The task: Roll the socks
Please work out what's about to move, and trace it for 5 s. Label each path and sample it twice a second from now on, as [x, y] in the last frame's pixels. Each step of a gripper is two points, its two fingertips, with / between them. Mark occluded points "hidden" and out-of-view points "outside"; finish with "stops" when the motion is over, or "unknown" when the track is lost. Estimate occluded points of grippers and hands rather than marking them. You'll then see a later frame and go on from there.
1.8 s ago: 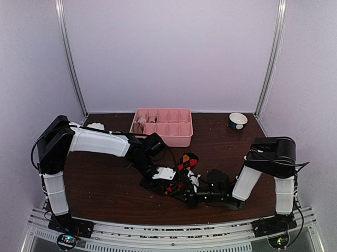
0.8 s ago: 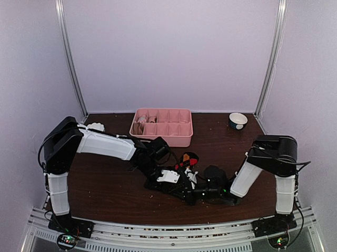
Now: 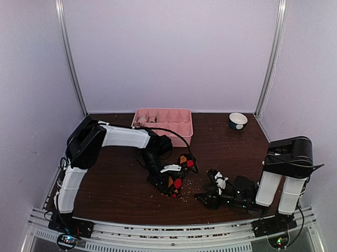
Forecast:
black, red and orange argyle socks: [179, 176] [175, 177] [174, 177] [172, 178] stops
left gripper: [168, 195]/[171, 193] [166, 197]/[169, 195] [164, 197]/[167, 195] [161, 197]/[164, 196] [152, 194]/[155, 193] [143, 182]/[147, 180] [148, 186]/[154, 181] [157, 197]/[164, 190] [161, 194]/[166, 190] [161, 192]/[165, 189] [159, 194]/[162, 192]
right gripper: [194, 197]/[195, 194] [198, 188]/[198, 184] [178, 195]/[178, 189] [162, 200]/[164, 193] [162, 199]/[163, 190] [164, 197]/[163, 181] [165, 196]/[163, 175] [166, 195]/[167, 175] [169, 195]/[171, 176] [187, 187]/[188, 177] [202, 174]/[201, 171]

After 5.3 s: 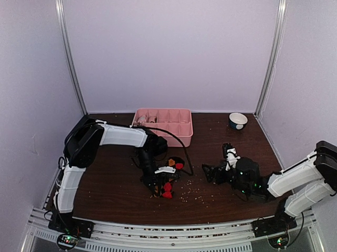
black, red and orange argyle socks: [169, 177] [167, 177] [165, 178] [163, 180] [161, 180] [161, 180] [162, 184] [163, 189] [163, 193] stops
left gripper: [158, 195]/[161, 194] [155, 195]/[159, 194] [153, 196]/[156, 195] [150, 198]/[153, 197] [146, 199]/[150, 197] [145, 182]/[149, 180] [155, 179]/[160, 176] [162, 176]/[167, 174] [168, 173]/[172, 171] [165, 177]/[170, 175] [164, 182]/[171, 180]
right gripper: [203, 169]/[202, 165] [192, 181]/[191, 177] [167, 199]/[166, 188] [156, 202]/[155, 193] [152, 200]/[152, 192] [157, 199]/[158, 190] [159, 203]/[158, 191] [160, 209]/[155, 192] [160, 214]/[152, 194] stops

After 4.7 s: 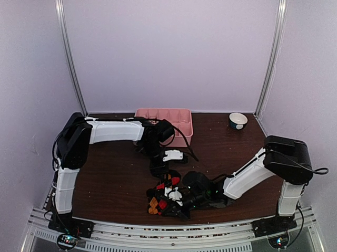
black, red and orange argyle socks: [163, 193] [163, 193] [163, 192] [161, 190] [162, 188] [163, 187] [165, 186] [166, 182] [164, 181] [162, 182] [161, 183]
left gripper: [162, 180]/[168, 177] [166, 185]/[173, 182] [165, 173]/[170, 171] [158, 148]/[163, 146] [146, 182]/[157, 174] [144, 202]/[155, 192] [152, 203]/[159, 197] [156, 199]/[160, 196] [153, 199]/[157, 197] [151, 201]/[154, 199] [149, 202]/[152, 200]
right gripper: [161, 214]/[151, 193] [161, 214]/[152, 192] [158, 213]/[150, 190] [154, 210]/[149, 187] [153, 207]/[152, 187] [155, 206]/[156, 187] [160, 202]/[162, 184] [174, 194]/[176, 183] [192, 186]/[192, 183] [183, 200]/[182, 192] [160, 209]/[159, 199]

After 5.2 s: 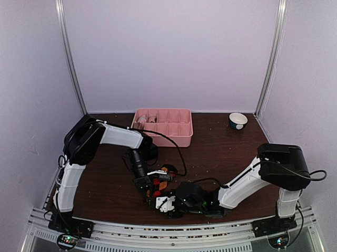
left gripper: [148, 202]/[152, 201] [147, 199]/[151, 198] [145, 189]/[150, 185] [146, 196]/[154, 186] [149, 196]/[156, 189] [153, 195]/[158, 191] [154, 194]/[158, 191] [155, 194]/[158, 192] [154, 195]/[157, 193] [152, 195]/[155, 193] [149, 184]/[152, 182]
right gripper: [152, 208]/[151, 200] [150, 204]/[148, 195] [156, 198]/[153, 185] [155, 195]/[157, 177] [156, 195]/[158, 177] [161, 194]/[163, 177] [182, 187]/[183, 178] [187, 187]/[187, 180] [164, 197]/[162, 182] [154, 197]/[153, 186] [154, 197]/[152, 186]

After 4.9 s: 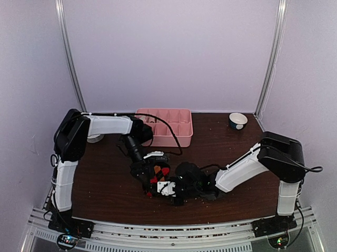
black, red and orange argyle socks: [157, 180] [165, 185] [162, 186] [159, 185] [159, 184] [160, 184] [160, 182] [163, 179] stops
left gripper: [148, 187]/[152, 185] [149, 163]/[153, 161] [143, 167]/[147, 165] [140, 187]/[152, 178] [147, 197]/[156, 187] [150, 196]/[156, 190] [152, 192]/[156, 189] [154, 189]/[157, 186] [152, 189]/[156, 187] [151, 190]/[154, 189] [149, 190]/[153, 189]
right gripper: [153, 196]/[152, 185] [161, 202]/[154, 191] [159, 200]/[156, 183] [157, 198]/[158, 176] [157, 196]/[158, 177] [157, 196]/[159, 177] [160, 193]/[164, 177] [169, 190]/[173, 185] [195, 187]/[195, 183] [175, 203]/[178, 186] [154, 199]/[153, 190]

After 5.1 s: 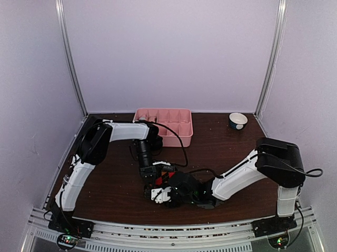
left gripper: [149, 190]/[153, 189] [148, 190]/[152, 188] [149, 190]/[153, 189] [149, 190]/[152, 189] [146, 183]/[149, 182] [147, 168]/[150, 166] [159, 166]/[163, 164] [162, 176]/[169, 174] [153, 171]/[160, 168] [136, 154]/[142, 152] [124, 143]/[129, 141]
right gripper: [148, 198]/[146, 191] [147, 192]/[146, 184] [155, 194]/[154, 185] [149, 195]/[148, 187] [153, 192]/[152, 180] [159, 190]/[161, 174] [159, 194]/[162, 177] [158, 196]/[162, 178] stops

